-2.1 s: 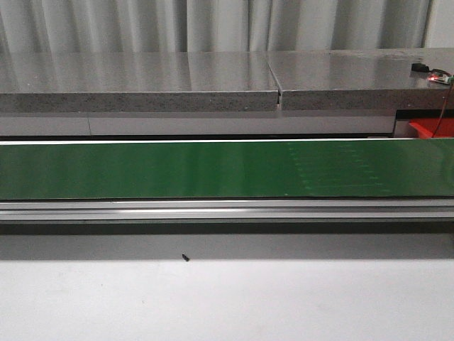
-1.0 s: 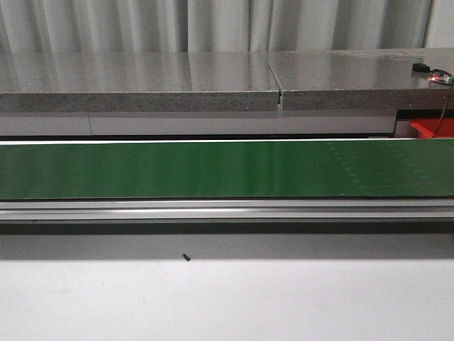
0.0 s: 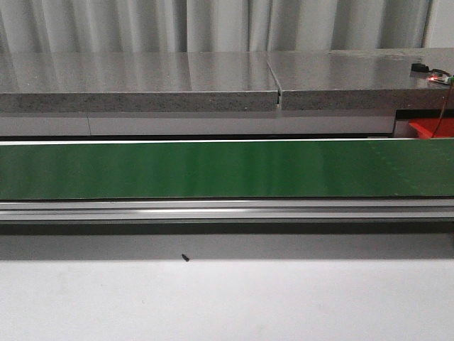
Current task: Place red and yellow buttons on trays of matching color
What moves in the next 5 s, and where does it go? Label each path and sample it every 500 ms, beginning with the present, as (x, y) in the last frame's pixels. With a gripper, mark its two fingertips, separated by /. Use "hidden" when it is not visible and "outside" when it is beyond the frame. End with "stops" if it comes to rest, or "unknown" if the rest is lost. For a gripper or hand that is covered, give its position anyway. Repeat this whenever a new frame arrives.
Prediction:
red push button with blue clip: hidden hidden hidden hidden hidden hidden hidden hidden (3, 158) (16, 158) (37, 157)

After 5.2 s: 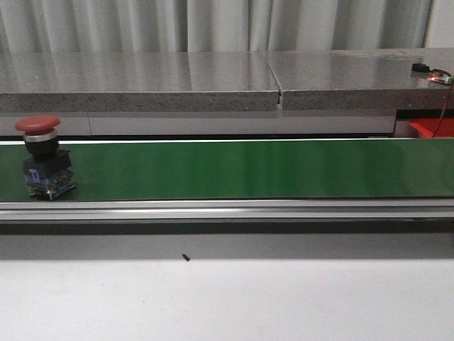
red push button with blue clip: (45, 157) (71, 157) (98, 156) (124, 156) (151, 156) (177, 156) (203, 155) (230, 155) (257, 155) (283, 155) (307, 152)
red push button with yellow tab: hidden hidden hidden hidden hidden hidden (5, 150) (16, 150) (37, 150) (61, 149) (86, 149)
robot's right gripper: outside outside outside outside outside outside outside outside (420, 48)/outside (326, 84)/(373, 86) (295, 128)/(333, 127)

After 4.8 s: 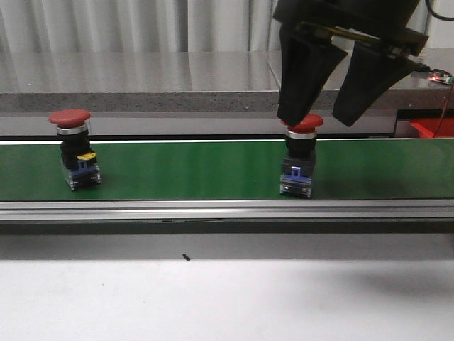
red push button with blue clip: (300, 155) (317, 149) (387, 110) hidden hidden hidden hidden hidden hidden hidden hidden
red push button with yellow tab: (76, 149) (101, 149) (126, 148) (151, 148) (176, 148) (202, 147) (226, 147) (250, 147) (275, 147) (301, 147) (328, 146)
robot's right gripper: (301, 115)/(344, 116) (299, 133)/(324, 132) (370, 81)/(395, 84) outside outside outside outside outside outside (441, 55)/outside (400, 127)/(430, 125)

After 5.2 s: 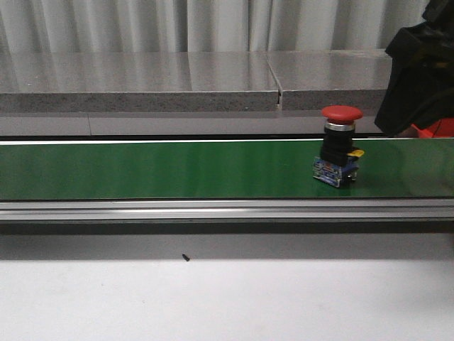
red push button with yellow tab: (338, 146) (364, 146) (398, 123) (435, 95) hidden hidden hidden hidden hidden hidden hidden
robot's right gripper: (393, 123)/(421, 120) (357, 129)/(394, 124) (358, 126)/(380, 123) outside outside outside outside outside outside outside outside

